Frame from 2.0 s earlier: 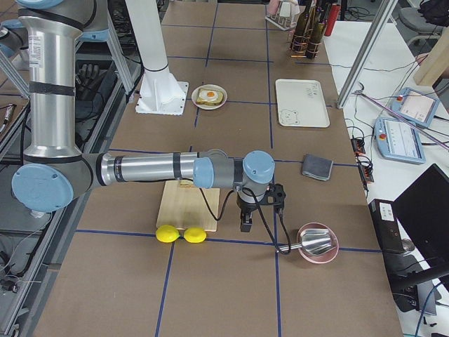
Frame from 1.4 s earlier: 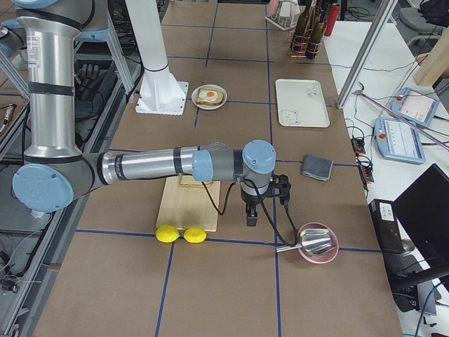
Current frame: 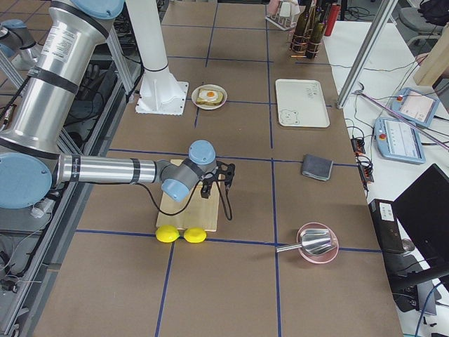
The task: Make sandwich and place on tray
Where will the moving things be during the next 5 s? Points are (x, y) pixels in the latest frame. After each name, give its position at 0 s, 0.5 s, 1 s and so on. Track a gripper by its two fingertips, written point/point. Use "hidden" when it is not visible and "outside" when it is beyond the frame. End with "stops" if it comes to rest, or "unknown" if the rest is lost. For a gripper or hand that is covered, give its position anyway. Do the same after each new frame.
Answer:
plain bread slice: (195, 180) (195, 180) (195, 180) (197, 171) (201, 152) (204, 134) (208, 117) (211, 99) (210, 94) stops
robot's right gripper: (214, 175)/(209, 194) (202, 175)/(197, 193) (199, 178)/(195, 189) (197, 181)/(196, 183) (198, 160)/(197, 162) (206, 123)/(206, 124) (210, 93)/(210, 94) (205, 95)/(205, 96) (203, 97)/(203, 98) (206, 97)/(206, 98) (208, 97)/(208, 98)

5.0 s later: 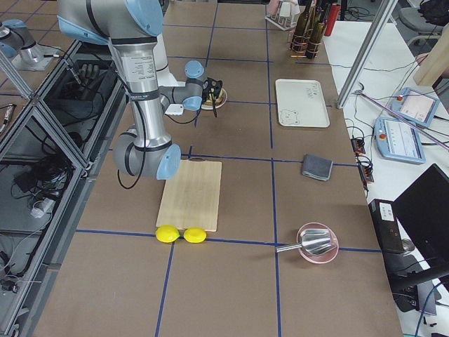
robot's left gripper: outside outside outside (256, 6)/(252, 8) (246, 25)/(244, 26) (226, 53)/(226, 54) (209, 73)/(209, 74) (208, 81)/(208, 83) (209, 82)/(209, 84) (209, 85)/(209, 87) (210, 86)/(210, 88)
robot's right gripper: (208, 98)/(208, 98) (208, 97)/(207, 99) (210, 91)/(207, 101) (217, 89)/(211, 105) (230, 100)/(222, 115) (231, 107)/(223, 123) stops

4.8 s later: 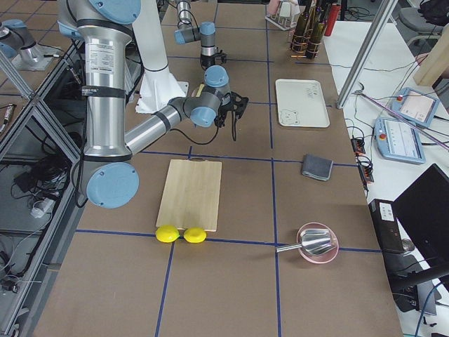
plain bread slice: (210, 93) (210, 93) (210, 93) (210, 93) hidden hidden hidden hidden (287, 89) (296, 93) (299, 95)
white plate with egg toast: (209, 97) (209, 97) (209, 97) (209, 97) hidden hidden hidden hidden (285, 93) (293, 97) (296, 99)
robot's left gripper: (210, 86)/(210, 87) (210, 87)/(210, 88) (210, 87)/(210, 89) (210, 88)/(210, 89) (210, 88)/(210, 88) (212, 87)/(212, 88) (227, 82)/(227, 82) (251, 80)/(251, 80) (273, 84)/(273, 84) (281, 89)/(281, 89) (283, 92)/(284, 92)

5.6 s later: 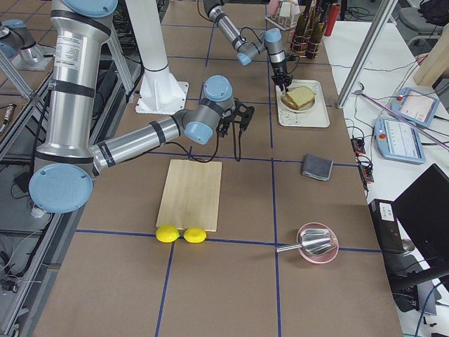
robot's left gripper: (284, 91)/(286, 92) (278, 81)/(281, 81) (259, 57)/(260, 57) (249, 30)/(248, 32) (251, 6)/(249, 8) outside outside outside stops
robot's right gripper: (235, 114)/(226, 133) (236, 115)/(226, 133) (238, 123)/(230, 143) (233, 150)/(229, 171) (228, 181)/(228, 204) (233, 186)/(233, 210) (238, 181)/(237, 205) stops

